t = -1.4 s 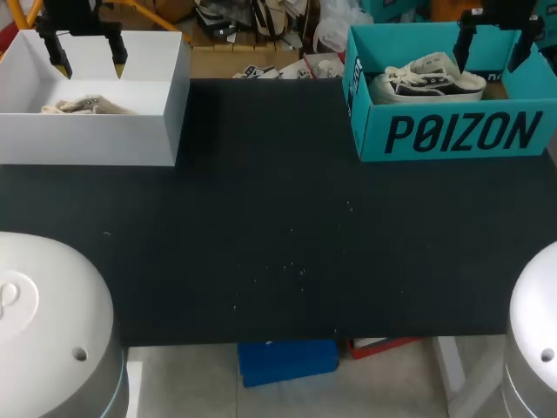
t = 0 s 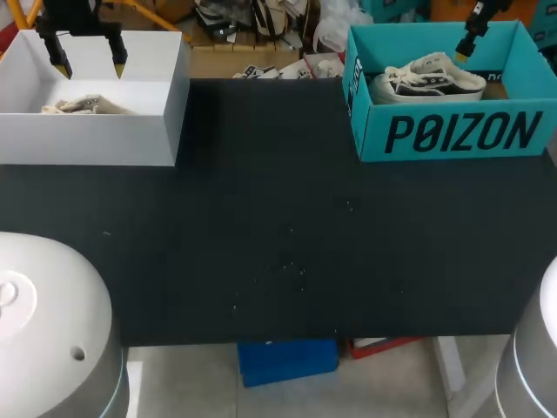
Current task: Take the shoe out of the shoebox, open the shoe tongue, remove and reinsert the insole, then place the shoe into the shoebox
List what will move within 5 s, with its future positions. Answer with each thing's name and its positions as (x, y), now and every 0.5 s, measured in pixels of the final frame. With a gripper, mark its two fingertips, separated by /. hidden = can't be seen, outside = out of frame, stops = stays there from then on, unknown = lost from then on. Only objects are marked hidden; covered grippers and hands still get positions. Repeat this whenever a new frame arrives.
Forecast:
black and white canvas shoe: (427, 83) (427, 83) (427, 83) (427, 83) (427, 83) (429, 82) (446, 71) (449, 53) (408, 63) (345, 96) (300, 146)
robot's right gripper: (458, 60)/(475, 32) (447, 71)/(444, 53) (441, 78)/(438, 66) (438, 87)/(435, 77) (435, 100)/(433, 90) (433, 93)/(433, 92) (455, 78)/(455, 78) (468, 54)/(468, 54) (419, 53)/(419, 52) (348, 91)/(348, 91) (307, 164)/(307, 164)

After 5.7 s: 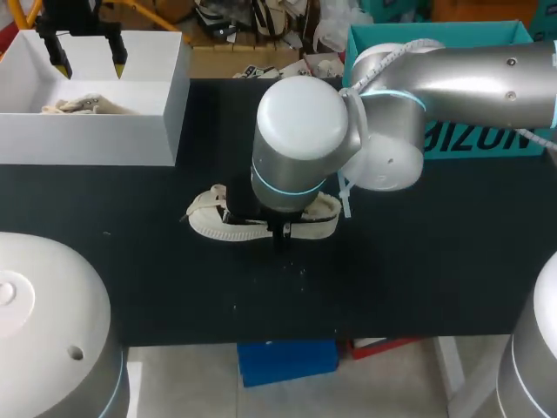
black and white canvas shoe: (265, 214) (262, 220) (259, 226) stops
robot's right gripper: (272, 225)/(272, 224) (267, 240)/(267, 227) (268, 219)/(273, 179) (301, 185)/(301, 147) (323, 183)/(321, 146) (325, 185)/(323, 147) (326, 196)/(324, 156) (325, 217)/(324, 179) (319, 230)/(316, 195) (314, 238)/(311, 204) (310, 244)/(308, 212)

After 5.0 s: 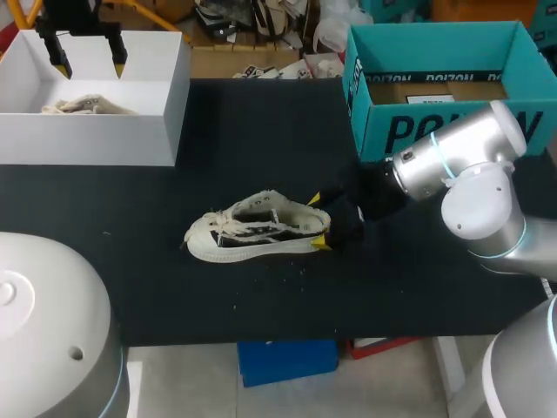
robot's left gripper: (71, 75)/(116, 75) (71, 75)/(116, 75) (72, 75)/(117, 75) (101, 79)/(152, 79) (147, 138)/(199, 141) (149, 143)/(201, 146) (173, 160)/(223, 167) (213, 184)/(260, 193) (240, 201)/(284, 212) (247, 210)/(288, 223) (238, 216)/(277, 228)

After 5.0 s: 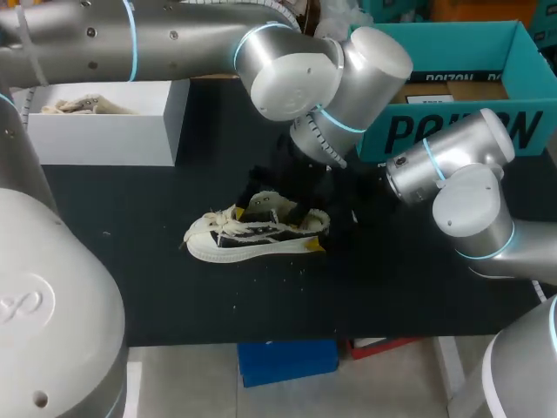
robot's left gripper: (238, 216)/(277, 228) (249, 217)/(260, 220) (254, 204)/(255, 205) (243, 200)/(244, 200) (220, 212)/(221, 212) (183, 220)/(209, 224) (158, 230)/(203, 235) (150, 234)/(196, 237) (160, 215)/(206, 220) (212, 180)/(227, 185) (236, 186)/(236, 186)

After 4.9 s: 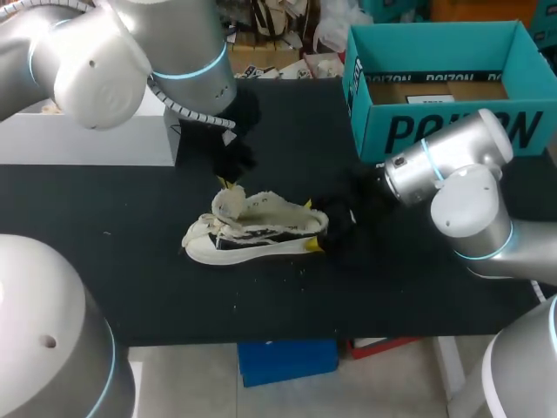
robot's left gripper: (235, 186)/(235, 186) (240, 191)/(240, 191) (247, 193)/(247, 193) (253, 197)/(253, 197) (262, 214)/(262, 214) (271, 221)/(271, 221) (271, 221)/(271, 221) (268, 228)/(268, 228) (268, 242)/(268, 242) (272, 247)/(272, 247) (266, 246)/(269, 252)

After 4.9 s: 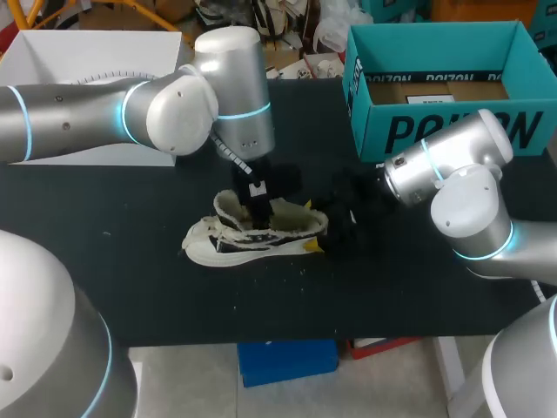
white and blue insole: hidden hidden hidden hidden hidden hidden (259, 235) (261, 231) (264, 231) (268, 231) (270, 231)
robot's left gripper: (268, 249)/(269, 251) (263, 246)/(267, 254) (254, 242)/(261, 253) (253, 237)/(258, 249) (251, 237)/(255, 248) (253, 243)/(254, 245) (248, 242)/(249, 244) (246, 234)/(247, 236) (254, 235)/(254, 237) (267, 233)/(268, 239) (277, 230)/(279, 244)

